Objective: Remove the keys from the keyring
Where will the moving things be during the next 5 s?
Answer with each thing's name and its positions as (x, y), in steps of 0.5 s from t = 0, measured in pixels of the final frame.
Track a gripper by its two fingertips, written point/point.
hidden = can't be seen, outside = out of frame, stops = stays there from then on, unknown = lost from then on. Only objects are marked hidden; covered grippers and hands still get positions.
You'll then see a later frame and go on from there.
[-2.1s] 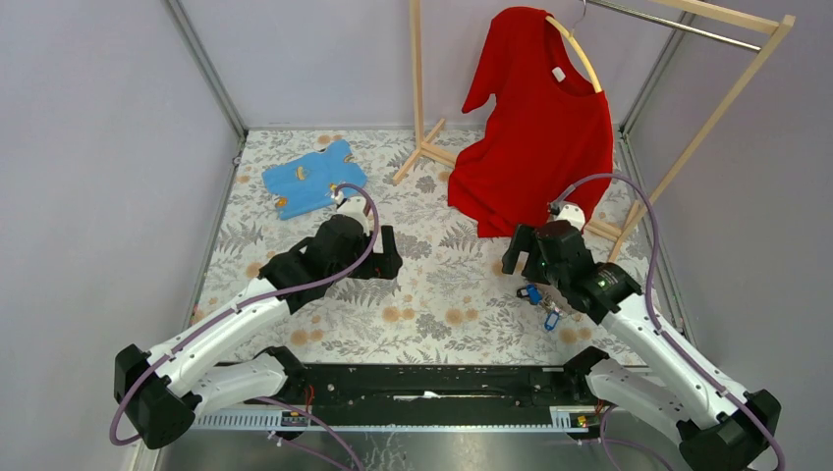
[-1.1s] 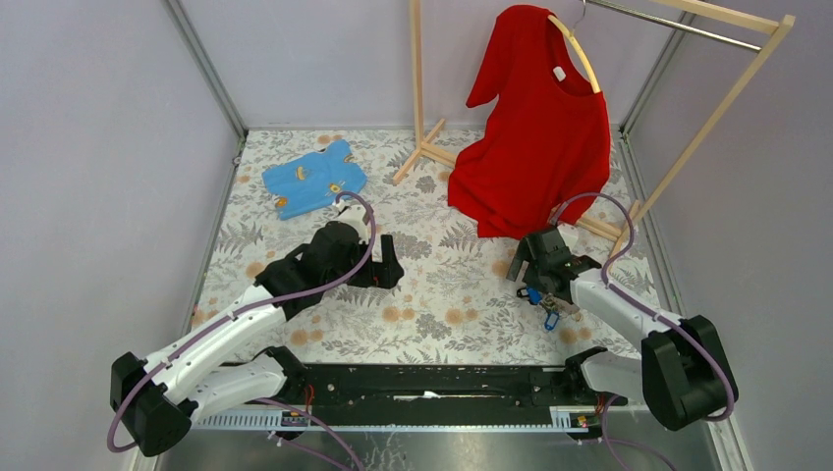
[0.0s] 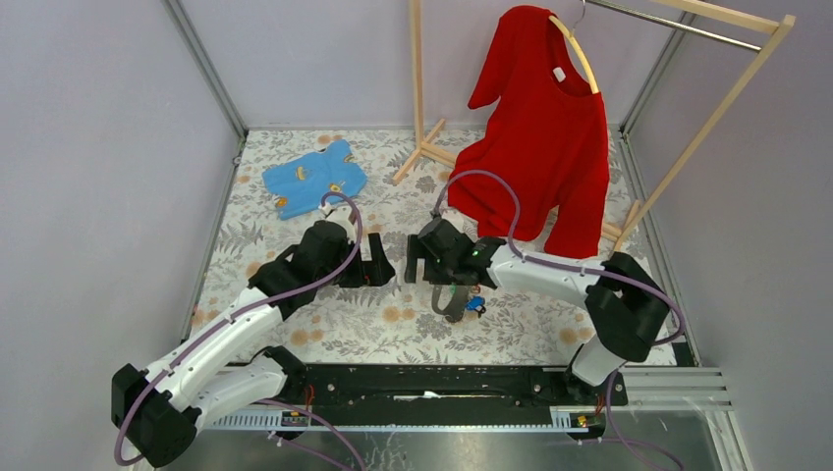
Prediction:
metal keyring plate with tagged keys: (456, 301) (456, 301) (456, 301) (445, 305) (428, 312) (423, 308) (420, 297) (416, 278) (417, 265) (419, 256) (419, 256)
robot's left gripper: (360, 272)/(393, 271) (374, 288)/(405, 284) (374, 293)/(403, 287) (381, 298)/(407, 290) (393, 308)/(413, 299) (413, 300)/(419, 298) (417, 286)/(417, 286) (416, 277)/(416, 277) (417, 253)/(417, 253) (417, 244)/(417, 244) (418, 245)/(418, 245)
robot's right gripper: (408, 276)/(442, 277) (451, 285)/(485, 288) (449, 286)/(469, 285) (439, 293)/(452, 292) (421, 292)/(433, 290) (417, 291)/(428, 291) (421, 275)/(448, 269) (458, 286)/(472, 264) (462, 308)/(467, 281) (450, 317)/(450, 294) (437, 313)/(438, 296)

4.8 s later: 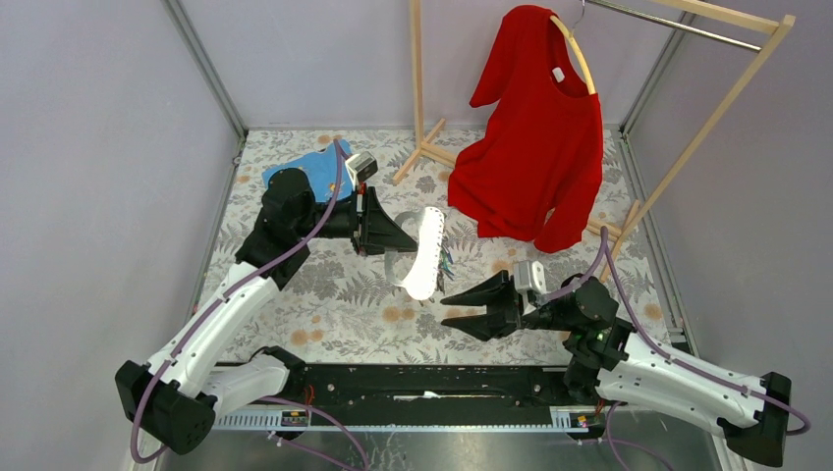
metal keyring plate with tagged keys: (419, 255) (419, 258) (419, 258) (419, 259) (420, 261) (420, 261) (419, 265) (414, 274) (408, 280) (404, 286) (400, 291)
robot's left gripper: (418, 244)/(418, 244) (418, 246)/(418, 246) (418, 246)/(418, 246) (419, 248)/(419, 248) (420, 250)/(420, 250) (421, 250)/(421, 250) (421, 251)/(421, 251) (416, 270)/(416, 270) (405, 276)/(405, 276) (403, 280)/(403, 280) (402, 291)/(402, 291)
robot's right gripper: (440, 319)/(440, 301) (433, 307)/(435, 290) (432, 299)/(435, 283) (430, 298)/(433, 280) (426, 298)/(429, 280) (422, 301)/(424, 287) (424, 294)/(424, 294) (436, 302)/(436, 302) (432, 313)/(432, 313) (428, 324)/(428, 324) (424, 323)/(424, 323)

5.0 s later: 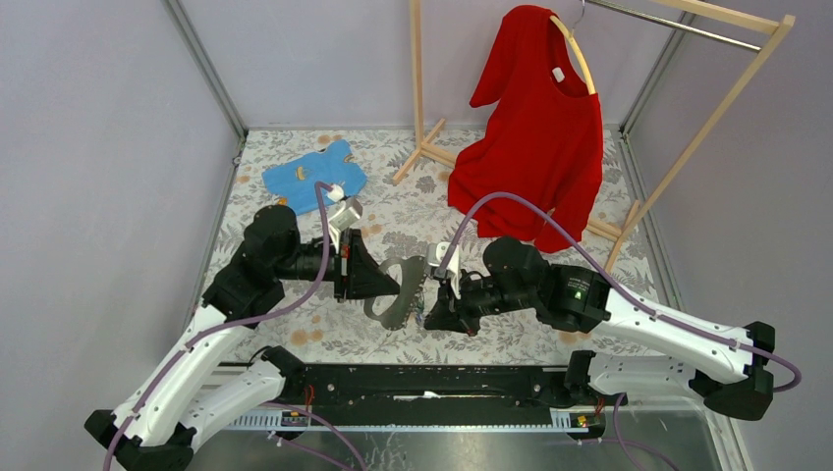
metal keyring plate with tagged keys: (400, 291) (402, 307) (403, 306) (404, 305) (402, 302) (403, 302) (408, 306) (417, 316) (428, 319) (436, 320) (433, 315)
robot's left gripper: (401, 288)/(401, 288) (403, 303)/(403, 303) (404, 301)/(404, 301) (402, 303)/(402, 303) (401, 298)/(401, 298) (400, 299)/(400, 299) (405, 298)/(405, 298) (400, 306)/(406, 307) (391, 295)/(402, 302) (394, 289)/(405, 298) (420, 299)/(429, 314)
robot's right gripper: (424, 324)/(424, 324) (426, 341)/(426, 341) (420, 330)/(420, 330) (417, 330)/(417, 330) (419, 332)/(419, 332) (422, 333)/(422, 333) (430, 331)/(430, 331) (440, 327)/(440, 327) (442, 316)/(442, 316) (444, 305)/(444, 305) (438, 305)/(438, 305)

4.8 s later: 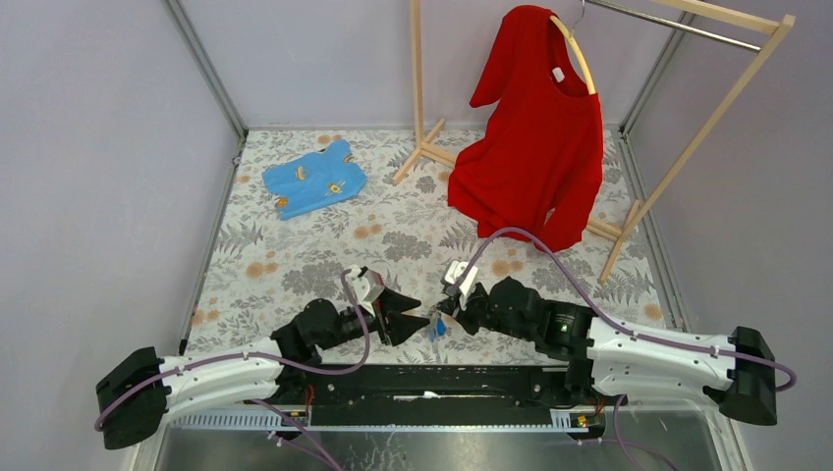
metal keyring plate with tagged keys: (436, 324) (428, 296) (422, 316) (420, 323) stops
robot's left gripper: (421, 302)/(429, 317) (399, 277)/(411, 289) (407, 294)/(413, 300) (416, 299)/(421, 307) (424, 306)/(428, 313) (427, 318)/(430, 325) (427, 317)/(430, 325) (429, 319)/(432, 327) (432, 318)/(434, 326) (435, 322)/(435, 322) (434, 318)/(434, 318)
robot's right gripper: (438, 304)/(438, 304) (425, 286)/(425, 286) (437, 320)/(437, 320) (433, 319)/(433, 319) (434, 317)/(434, 317) (437, 318)/(437, 318) (438, 318)/(438, 318) stops

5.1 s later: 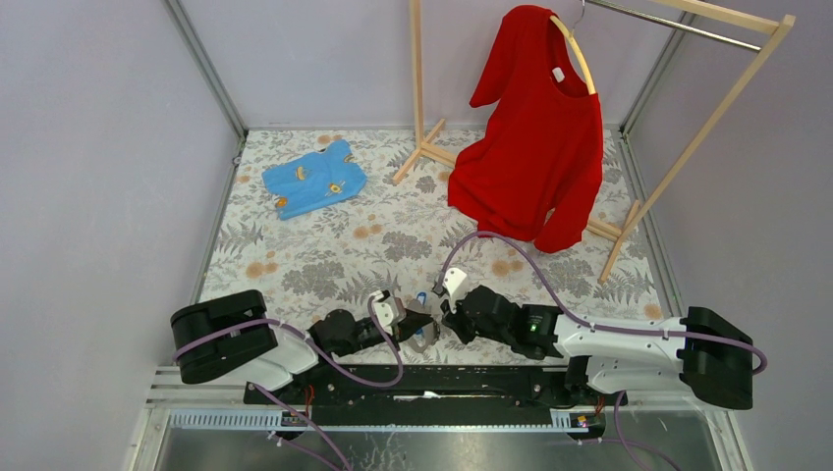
robot's left gripper: (434, 317)/(434, 317) (433, 314)/(434, 317) (431, 308)/(433, 313) (433, 306)/(436, 313) (433, 305)/(436, 312) (434, 305)/(434, 305) (431, 304)/(431, 304) stops
robot's right gripper: (444, 319)/(444, 319) (440, 310)/(440, 310) (439, 304)/(439, 304) stops

